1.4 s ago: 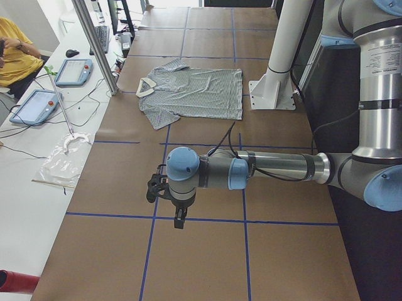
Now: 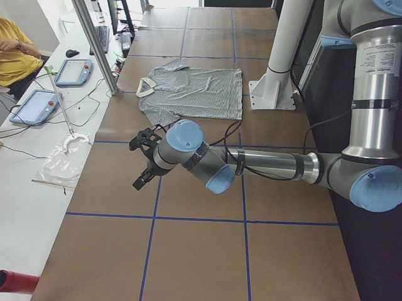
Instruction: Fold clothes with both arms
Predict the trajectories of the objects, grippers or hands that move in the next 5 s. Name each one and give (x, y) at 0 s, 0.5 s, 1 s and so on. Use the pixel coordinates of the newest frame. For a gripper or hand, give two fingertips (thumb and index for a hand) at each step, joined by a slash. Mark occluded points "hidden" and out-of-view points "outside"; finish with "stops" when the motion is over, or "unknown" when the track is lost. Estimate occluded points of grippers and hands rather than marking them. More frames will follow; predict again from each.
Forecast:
hand on the left: (14, 41)/(19, 44) (15, 41)/(20, 44) (15, 42)/(20, 45) (15, 42)/(21, 45) (13, 46)/(18, 50) (11, 51)/(15, 55) (9, 53)/(13, 58) (12, 48)/(17, 51) (15, 42)/(21, 45) stops
hand on the right: (6, 41)/(1, 46) (7, 42)/(2, 46) (8, 42)/(3, 45) (9, 42)/(4, 45) (12, 43)/(7, 46) (15, 44)/(10, 46) (16, 45)/(12, 46) (11, 43)/(6, 45) (6, 41)/(1, 43) stops
robot's left gripper: (138, 185)/(156, 169) (139, 180)/(156, 164) stops
robot's right gripper: outside (187, 3)/outside (178, 19)/(178, 15) (174, 44)/(176, 39) (175, 56)/(176, 52) (175, 61)/(177, 57) (176, 62)/(177, 58) (176, 62)/(177, 59) (176, 60)/(176, 60) (174, 61)/(174, 61) (169, 69)/(169, 69)

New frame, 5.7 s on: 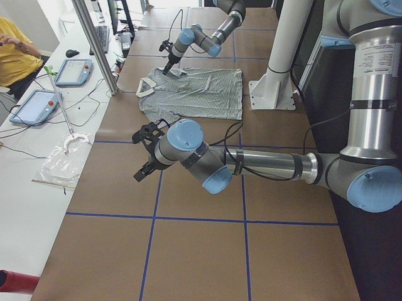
hand on the left: (15, 39)/(21, 42) (11, 35)/(13, 35) (6, 30)/(5, 29) (4, 27)/(1, 25) (4, 25)/(1, 23) (4, 26)/(1, 24) (4, 28)/(1, 26) (4, 31)/(1, 29) (5, 32)/(7, 33) (7, 36)/(13, 41) (9, 43)/(17, 55)
hand on the right: (5, 36)/(0, 40) (6, 35)/(2, 36) (8, 34)/(3, 32) (8, 32)/(4, 29) (8, 30)/(3, 26) (7, 30)/(2, 27) (6, 32)/(1, 30) (5, 33)/(0, 34) (5, 34)/(1, 37) (7, 31)/(4, 35) (11, 26)/(9, 28)
robot's left gripper: (139, 176)/(157, 161) (139, 170)/(157, 155) (141, 167)/(159, 153) (146, 164)/(163, 151) (146, 152)/(158, 138) (148, 132)/(152, 120) (146, 131)/(148, 123) (151, 130)/(153, 123) (154, 131)/(156, 124) stops
robot's right gripper: (165, 75)/(168, 71) (164, 73)/(168, 65) (162, 73)/(168, 68) (165, 71)/(169, 64) (170, 51)/(170, 44) (177, 37)/(177, 32) stops

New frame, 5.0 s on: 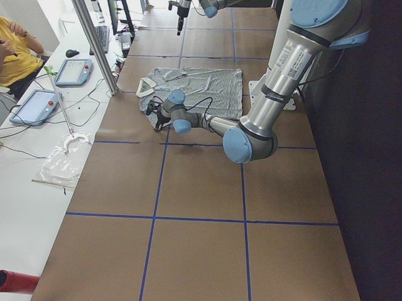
hand on the left: (9, 43)/(17, 55) (8, 48)/(14, 58) (8, 51)/(12, 59) (8, 51)/(13, 55) (6, 51)/(10, 57) (4, 51)/(7, 58) stops
hand on the right: (11, 26)/(9, 28) (13, 30)/(12, 34) (14, 32)/(12, 37) (12, 31)/(7, 34) (10, 29)/(7, 33) (8, 27)/(6, 33) (17, 36)/(15, 41) (29, 49)/(27, 53) (41, 61)/(39, 65) (44, 58)/(43, 63) (46, 56)/(46, 61)
robot's left gripper: (156, 130)/(158, 126) (157, 121)/(158, 121) (161, 105)/(161, 105) (163, 95)/(163, 95) (166, 93)/(167, 87) (175, 89)/(178, 78) (191, 93)/(195, 81) (204, 99)/(208, 87) (211, 105)/(215, 93) (213, 106)/(217, 94) (214, 106)/(217, 94)
robot's right gripper: (179, 37)/(179, 31) (179, 37)/(179, 31) (179, 36)/(179, 31) (179, 36)/(179, 31) (179, 36)/(179, 31) (182, 40)/(183, 35) (204, 49)/(206, 45) (223, 60)/(226, 56) (233, 64)/(236, 60) (235, 66)/(238, 62) (236, 70)/(239, 66)

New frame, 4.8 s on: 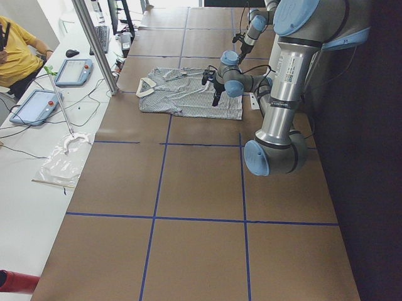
hand on the left: (4, 52)/(7, 58) (3, 51)/(6, 58) (3, 50)/(6, 59) outside outside outside outside outside outside (4, 64)/(8, 67) outside
robot's left gripper: (214, 106)/(217, 94) (214, 106)/(217, 94) (214, 105)/(217, 93) (214, 105)/(217, 93) (214, 105)/(217, 93) (218, 105)/(220, 93) (233, 110)/(233, 98) (241, 114)/(240, 107) (242, 118)/(241, 111) (242, 120)/(242, 114) (242, 117)/(242, 115)

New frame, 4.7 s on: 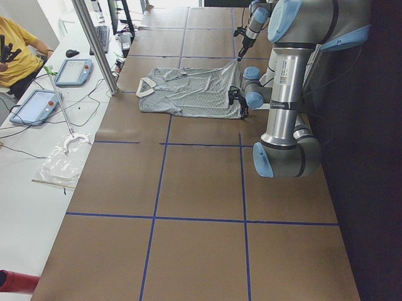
striped polo shirt: (192, 92) (192, 91) (193, 90) (198, 89) (193, 90) (188, 92) (185, 93) stops
hand on the right: (48, 54)/(48, 59) (48, 54)/(48, 59) (48, 54)/(48, 59) (48, 54)/(48, 59) (38, 54)/(38, 60) (28, 54)/(26, 60) (22, 54)/(20, 60) (22, 53)/(19, 58) (22, 52)/(19, 57) (25, 50)/(21, 56) (27, 49)/(24, 55)
robot's left gripper: (242, 119)/(242, 114) (241, 116)/(241, 116) (241, 106)/(241, 106) (252, 81)/(252, 81) (242, 77)/(242, 76) (209, 80)/(209, 80) (177, 91)/(177, 90) (162, 103)/(162, 103) (158, 109)/(158, 109) (160, 113)/(161, 110) (168, 115)/(174, 105)
robot's right gripper: (239, 62)/(239, 62) (239, 62)/(239, 62) (240, 60)/(240, 60) (247, 47)/(247, 47) (239, 44)/(239, 44) (212, 44)/(212, 44) (188, 50)/(188, 50) (175, 60)/(175, 60) (173, 65)/(173, 65) (173, 66)/(174, 64) (171, 62)/(176, 56)

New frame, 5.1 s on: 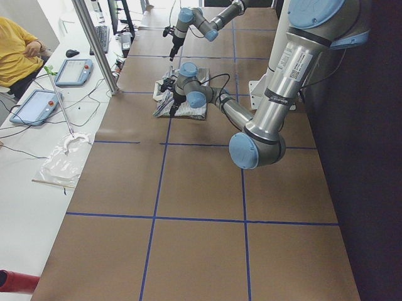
striped polo shirt: (182, 93) (182, 93) (182, 93) (180, 96) (178, 99) (176, 102) (168, 108) (166, 109) stops
hand on the right: (28, 49)/(24, 55) (26, 51)/(24, 57) (25, 52)/(24, 59) (33, 53)/(32, 59) (40, 53)/(40, 59) (48, 54)/(48, 58) stops
robot's left gripper: (173, 116)/(180, 106) (195, 121)/(199, 111) (202, 119)/(204, 114) (204, 117)/(204, 117) (198, 121)/(198, 121) (167, 129)/(167, 129) (136, 131)/(136, 131) (126, 130)/(127, 128) (123, 128)/(132, 119) (125, 127)/(135, 117) (125, 127)/(135, 117)
robot's right gripper: (172, 62)/(176, 55) (172, 61)/(176, 55) (172, 61)/(176, 55) (172, 61)/(176, 55) (172, 61)/(176, 54) (172, 61)/(176, 55) (172, 61)/(177, 54) (174, 64)/(178, 58) (170, 75)/(175, 70) (166, 87)/(170, 84) (167, 89)/(171, 86)

